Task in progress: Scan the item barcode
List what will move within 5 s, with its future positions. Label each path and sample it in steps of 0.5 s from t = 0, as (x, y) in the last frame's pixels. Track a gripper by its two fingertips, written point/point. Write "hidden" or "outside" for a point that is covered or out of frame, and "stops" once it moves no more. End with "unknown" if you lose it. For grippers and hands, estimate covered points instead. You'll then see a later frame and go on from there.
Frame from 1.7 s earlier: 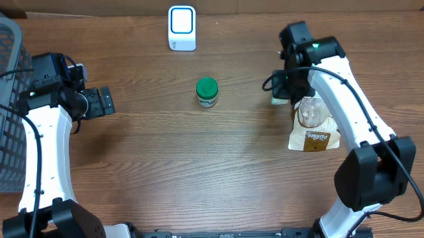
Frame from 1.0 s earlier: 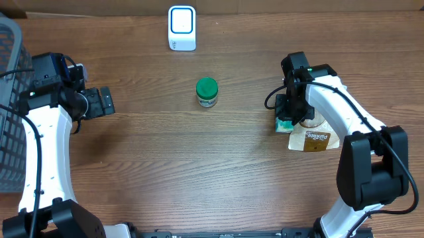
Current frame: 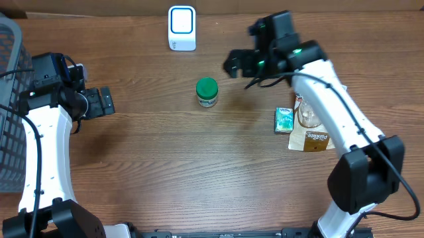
jar with green lid: (207, 92) (207, 92) (207, 92) (207, 92) (206, 95) (210, 89) (216, 78) (222, 67) (194, 14) (191, 8) (195, 13)
right gripper: (227, 71)/(261, 75) (213, 79)/(242, 87) (200, 86)/(222, 99) (197, 86)/(218, 98) (198, 87)/(217, 98) (205, 84)/(220, 87) (215, 79)/(227, 70) (226, 73)/(233, 53) (189, 23)/(203, 13) (183, 16)/(201, 10) (186, 19)/(205, 17)

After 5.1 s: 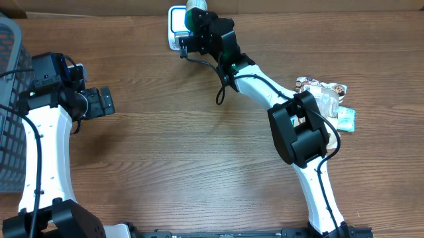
jar with green lid: (195, 14) (194, 14) (200, 1) (234, 67) (255, 94) (261, 101) (266, 106) stops
right gripper: (186, 19)/(205, 18) (185, 19)/(204, 18) (191, 8)/(209, 5) (224, 64)/(243, 70) (245, 88)/(265, 94) (251, 99)/(273, 100) (259, 97)/(290, 96) (269, 94)/(309, 95) (273, 96)/(316, 98) (277, 94)/(321, 93) (292, 116)/(334, 106)

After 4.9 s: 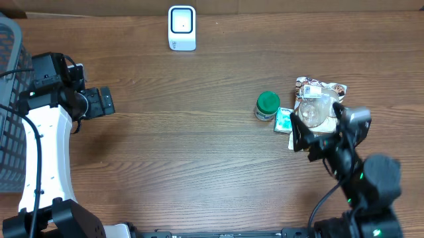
left gripper: (111, 110)/(76, 112) (111, 110)/(76, 112) (111, 110)/(76, 112) (111, 110)/(76, 112) (111, 109)/(75, 112) (108, 98)/(68, 102) (111, 95)/(65, 100) (125, 120)/(81, 123) (134, 138)/(93, 140) stops
right gripper: (292, 113)/(335, 103) (289, 128)/(330, 119) (287, 136)/(326, 128) stops

